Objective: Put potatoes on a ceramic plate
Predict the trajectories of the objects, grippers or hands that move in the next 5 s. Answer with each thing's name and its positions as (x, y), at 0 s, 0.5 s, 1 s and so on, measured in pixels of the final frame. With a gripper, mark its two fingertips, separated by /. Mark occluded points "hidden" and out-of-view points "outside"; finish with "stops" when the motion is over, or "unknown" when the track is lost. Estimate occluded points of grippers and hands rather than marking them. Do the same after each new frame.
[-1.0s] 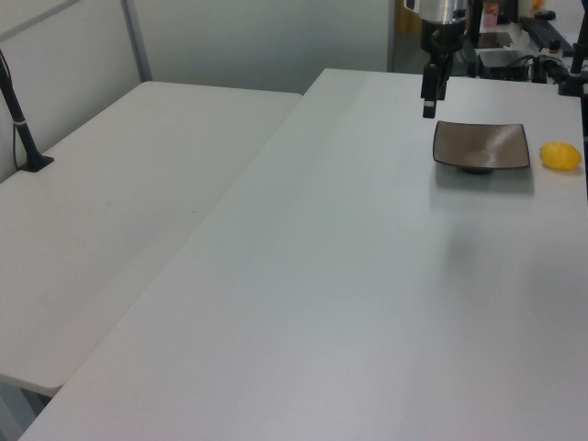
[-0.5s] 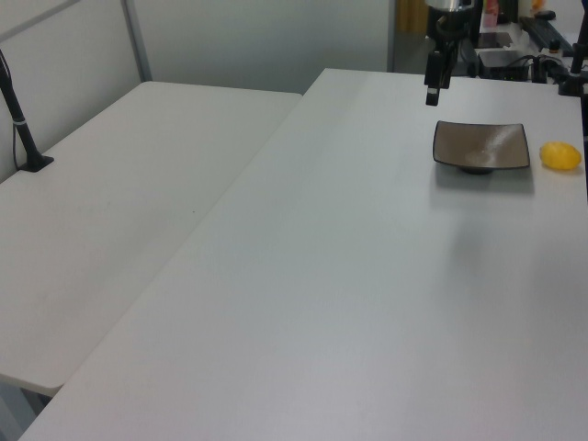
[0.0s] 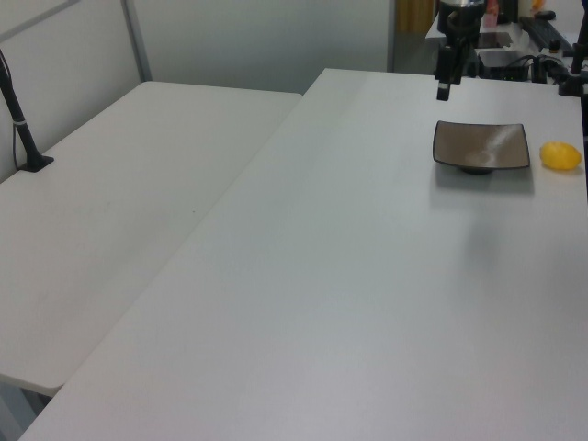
yellow potato: (560, 156) (560, 156) (560, 156) (560, 156) (560, 156) (560, 156) (562, 155) (564, 152) (563, 149) (560, 135) (542, 113)
gripper: (457, 85)/(445, 100) (517, 83)/(506, 99) (556, 100)/(545, 118) (572, 106)/(561, 124) (575, 120)/(563, 134) (573, 130)/(562, 145) (573, 137)/(562, 151) (572, 143)/(566, 152) (571, 143)/(565, 152) (566, 126)/(559, 134) (549, 105)/(542, 111)

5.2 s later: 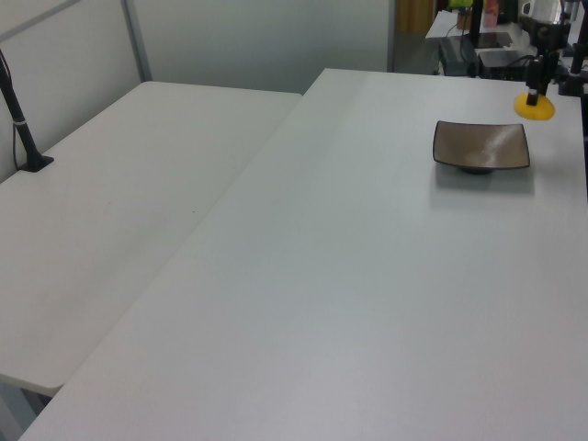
yellow potato: (534, 107) (510, 108) (486, 128) (480, 142) (496, 143) (470, 143) (485, 148) stops
gripper: (540, 100)/(532, 105) (517, 102)/(508, 108) (514, 105)/(504, 112) (514, 94)/(500, 104) (512, 72)/(498, 81) (484, 61)/(468, 73) (461, 71)/(447, 85) (450, 89)/(436, 105) (448, 102)/(431, 119) (450, 105)/(433, 122) (451, 102)/(436, 119)

